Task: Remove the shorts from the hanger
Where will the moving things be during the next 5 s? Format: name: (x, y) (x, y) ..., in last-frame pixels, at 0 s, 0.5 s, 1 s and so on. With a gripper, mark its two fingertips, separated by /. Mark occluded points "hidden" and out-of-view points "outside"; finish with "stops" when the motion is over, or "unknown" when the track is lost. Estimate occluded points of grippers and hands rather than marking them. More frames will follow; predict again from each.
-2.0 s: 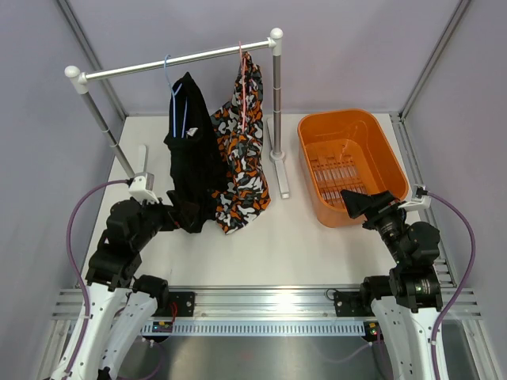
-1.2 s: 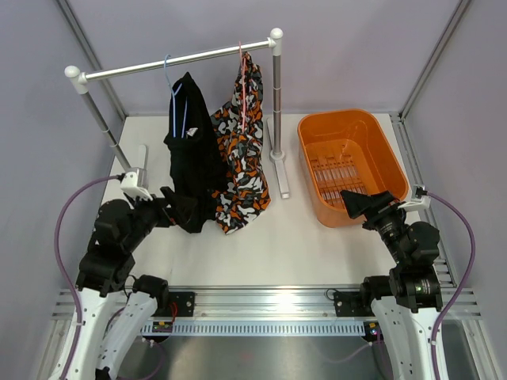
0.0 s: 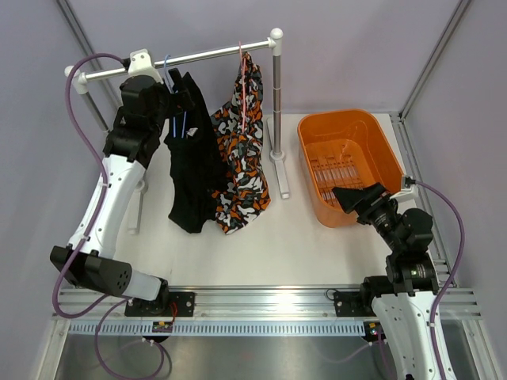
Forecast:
black shorts: (194, 158) (194, 158) (194, 158) (194, 157) (187, 191) (181, 226) (183, 229) (183, 229) (181, 229) (183, 230) (187, 235)
orange camouflage shorts: (240, 152) (240, 152) (240, 152) (240, 152) (239, 157) (238, 163) (238, 165) stops
blue wire hanger: (177, 109) (177, 109) (177, 109) (179, 112) (179, 148) (181, 185) (190, 197) (191, 198) (188, 196) (185, 193) (187, 198)
robot's left gripper: (156, 100)/(186, 91) (165, 97)/(181, 93) (175, 95)/(176, 95) (174, 89)/(175, 89) (174, 137)/(175, 137) (185, 178)/(185, 178) (198, 190)/(198, 190) (198, 190)/(199, 190) (194, 186)/(195, 186) (188, 186)/(189, 186) (188, 198)/(189, 198)
robot's right gripper: (335, 188)/(348, 196) (334, 187)/(348, 195) (333, 187)/(347, 195) (333, 188)/(348, 195) (325, 188)/(339, 189) (258, 183)/(275, 173) (217, 187)/(241, 178) (217, 188)/(238, 181) (228, 178)/(229, 178) (240, 157)/(241, 157) (250, 146)/(251, 145)

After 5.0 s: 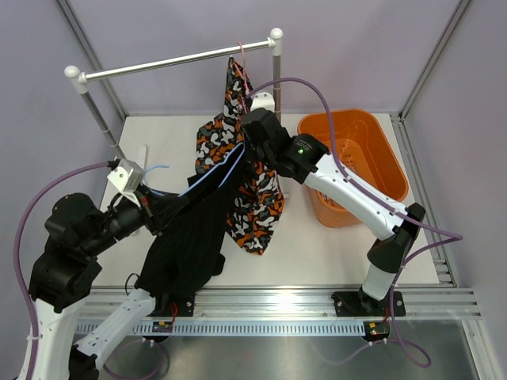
black shorts: (187, 235) (181, 238) (169, 242) (188, 238) (187, 242) (190, 242) (198, 235) (190, 244) (190, 260) (195, 279) (329, 174)
blue wire hanger: (187, 198) (179, 190) (175, 183) (186, 184) (187, 189) (187, 189) (176, 180) (175, 166) (169, 149) (160, 133) (176, 177)
robot's left gripper: (188, 198)/(189, 198) (182, 179)/(183, 179) (171, 152)/(172, 152) (179, 151)/(180, 152) (178, 164)/(179, 164) (185, 170)/(185, 170) (166, 166)/(167, 166) (170, 151)/(171, 151) (168, 119)/(168, 119) (149, 103)/(149, 102) (171, 145)/(172, 145)
robot's right gripper: (250, 146)/(251, 145) (251, 166)/(251, 166) (258, 160)/(258, 160) (265, 160)/(265, 160) (264, 166)/(264, 166) (262, 173)/(262, 173) (273, 165)/(273, 165) (235, 203)/(235, 203) (208, 279)/(208, 279) (225, 275)/(225, 275) (398, 94)/(398, 94)

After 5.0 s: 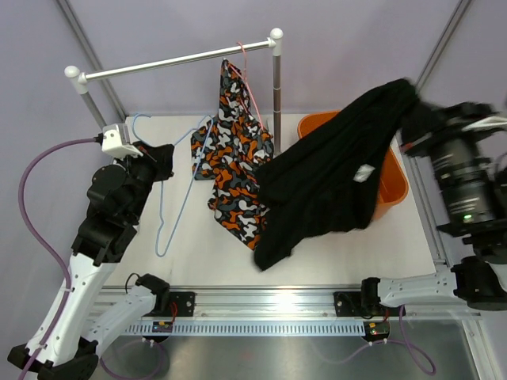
black shorts: (331, 173) (433, 131) (360, 144) (350, 186) stops
blue wire hanger: (176, 177) (181, 181) (182, 188) (185, 190) (185, 172) (188, 135) (175, 122) (170, 117) (162, 113) (165, 119) (165, 113)
robot's left gripper: (171, 145)/(172, 145) (179, 151)/(180, 151) (183, 160)/(183, 160) (186, 163)/(187, 163) (187, 146)/(188, 146) (187, 104)/(188, 103) (167, 91)/(168, 90) (161, 94)/(162, 93) (156, 112)/(170, 106) (143, 110)/(163, 102) (208, 106)/(230, 106)
robot's right gripper: (399, 94)/(399, 94) (479, 10)/(479, 10) (391, 39)/(391, 39) (348, 153)/(358, 157) (355, 138)/(378, 148) (343, 164)/(363, 170) (337, 170)/(357, 175) (333, 173)/(353, 178) (334, 174)/(354, 179) (334, 176)/(354, 181) (334, 180)/(353, 185)

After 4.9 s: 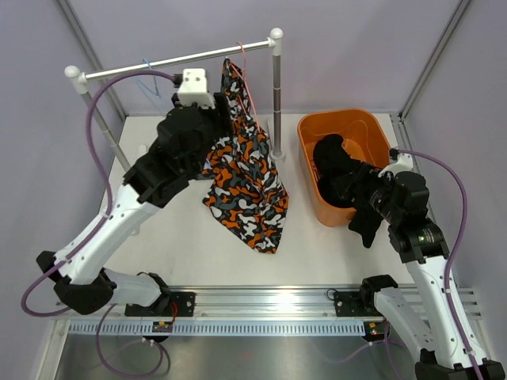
orange camouflage shorts: (242, 168) (242, 168) (242, 168) (241, 168) (237, 170) (219, 180) (210, 228) (208, 242) (206, 245) (206, 245) (208, 242)
pink wire hanger: (245, 91) (245, 91) hidden hidden hidden (214, 111) (227, 178) (223, 201) (219, 206) (219, 207) (220, 203)
robot's left gripper: (205, 106)/(227, 106) (231, 85)/(254, 84) (228, 77)/(246, 75) (230, 76)/(237, 75) (234, 77)/(235, 77) (213, 84)/(214, 84) (242, 153)/(243, 153) (240, 182)/(240, 182) (235, 185)/(236, 185) (234, 190)/(235, 190) (223, 196)/(223, 197)
robot's right gripper: (334, 180)/(353, 185) (334, 186)/(354, 191) (333, 186)/(353, 192) (332, 186)/(352, 192) (331, 189)/(352, 194) (331, 189)/(352, 194) (305, 190)/(325, 189) (262, 192)/(283, 189) (255, 182)/(275, 180) (259, 181)/(261, 180) (273, 170)/(273, 170)

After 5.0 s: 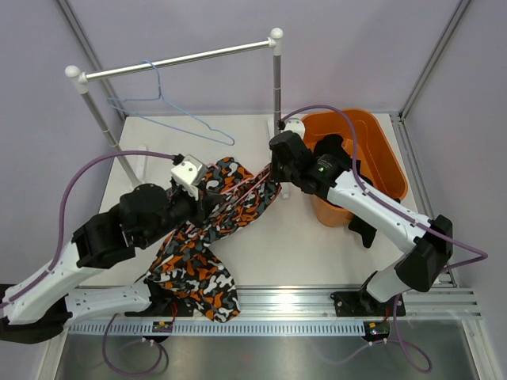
orange camouflage shorts: (208, 241) (204, 245) (214, 242) (297, 182) (347, 147) (352, 145) (355, 146) (360, 150) (366, 154) (346, 165) (346, 167)
pink wire hanger: (220, 203) (217, 193) (217, 176) (201, 186) (196, 196) (197, 205) (198, 209) (199, 209) stops
robot's left gripper: (222, 196)/(222, 197) (213, 183)/(213, 183) (223, 144)/(223, 144) (193, 155)/(194, 155) (200, 173)/(201, 173) (203, 180)/(203, 180) (207, 183)/(208, 183) (208, 184)/(209, 184) stops
robot's right gripper: (274, 170)/(274, 170) (266, 180)/(266, 180) (237, 219)/(237, 219) (326, 112)/(326, 112) outside outside (432, 71)/(432, 71) (500, 84)/(500, 84) (458, 76)/(458, 76) (341, 133)/(341, 133) (329, 163)/(330, 165)

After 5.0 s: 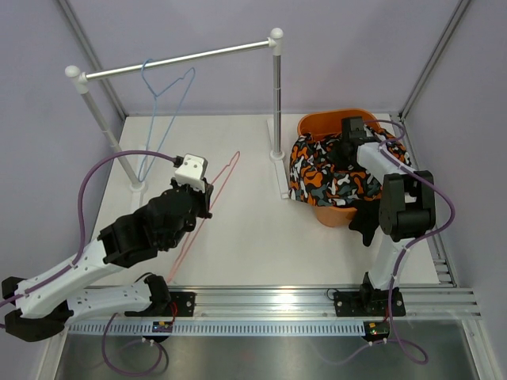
pink wire hanger: (201, 211) (201, 211) (201, 211) (201, 211) (201, 211) (201, 211) (201, 211) (201, 212) (202, 213) (201, 210) (200, 142)
robot's left gripper: (211, 186)/(212, 186) (211, 186)/(212, 186) (212, 186)/(212, 186) (212, 186)/(212, 186) (212, 186)/(213, 186) (211, 186)/(212, 186) (212, 186)/(212, 187) (211, 187)/(212, 187) (213, 188)/(213, 188) (212, 185)/(212, 185) (206, 110)/(206, 110)
robot's right gripper: (329, 163)/(330, 165) (334, 134)/(350, 146) (298, 163)/(319, 168) (289, 210)/(309, 213) (294, 205)/(310, 210) (292, 200)/(301, 203) (290, 187)/(291, 187) (288, 178)/(301, 181) (277, 194)/(298, 191) (279, 211)/(297, 203) (276, 203)/(300, 196)

